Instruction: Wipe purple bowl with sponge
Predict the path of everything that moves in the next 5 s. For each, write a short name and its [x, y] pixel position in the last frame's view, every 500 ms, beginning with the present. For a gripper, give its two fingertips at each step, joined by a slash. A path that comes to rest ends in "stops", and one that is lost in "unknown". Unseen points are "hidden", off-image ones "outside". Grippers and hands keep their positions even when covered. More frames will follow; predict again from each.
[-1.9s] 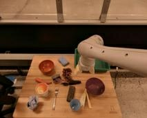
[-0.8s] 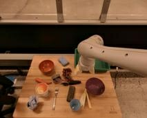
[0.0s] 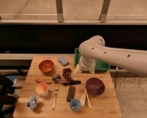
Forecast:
robot's right gripper: [77, 74]/[94, 73] [74, 69]/[90, 67] [67, 61]/[82, 57] [64, 58]/[78, 54] [65, 60]/[79, 56] [59, 59]/[72, 55] [58, 60]/[70, 55] [58, 60]/[70, 55] [62, 61]/[73, 57] [63, 62]/[73, 58] [62, 63]/[72, 59]

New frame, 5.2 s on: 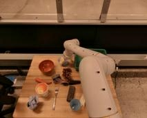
blue sponge: [64, 62] [64, 62] [64, 60] [66, 56] [72, 55] [79, 60] [83, 64] [83, 65] [86, 69] [92, 77] [95, 82]
robot's right gripper: [62, 64]/[71, 60] [63, 63]/[68, 61] [65, 61]/[67, 60] [66, 56]/[68, 55] [73, 55]/[75, 54] [81, 59]/[84, 58] [84, 65]/[87, 65] [84, 65]/[87, 65] [85, 67]/[87, 66] [93, 76]/[95, 75] [96, 84]/[99, 84]

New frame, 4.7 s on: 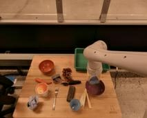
blue sponge: [94, 80] [96, 82] [97, 84] [99, 85] [94, 85] [98, 88] [99, 85] [94, 84] [96, 87] [95, 86] [93, 84]
purple bowl: [95, 86] [95, 86] [95, 86] [95, 86] [95, 86] [95, 86] [96, 86] [96, 84] [95, 84] [95, 83] [96, 82]
robot's right gripper: [94, 79]/[97, 79] [96, 86]/[99, 86] [98, 88]/[101, 88] [99, 86]/[102, 86] [94, 84]/[97, 84] [97, 89]/[99, 89] [103, 86]/[106, 87] [94, 83]/[97, 83] [95, 88]/[98, 88] [104, 88]/[107, 88] [98, 82]/[100, 82]

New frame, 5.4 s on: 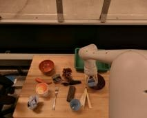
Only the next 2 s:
blue sponge: [92, 82] [99, 85] [100, 83] [94, 82] [98, 84]
robot's right gripper: [93, 83]/[95, 83] [100, 87]/[103, 87] [103, 84]/[106, 84] [94, 83]/[97, 82] [98, 85]/[101, 85]

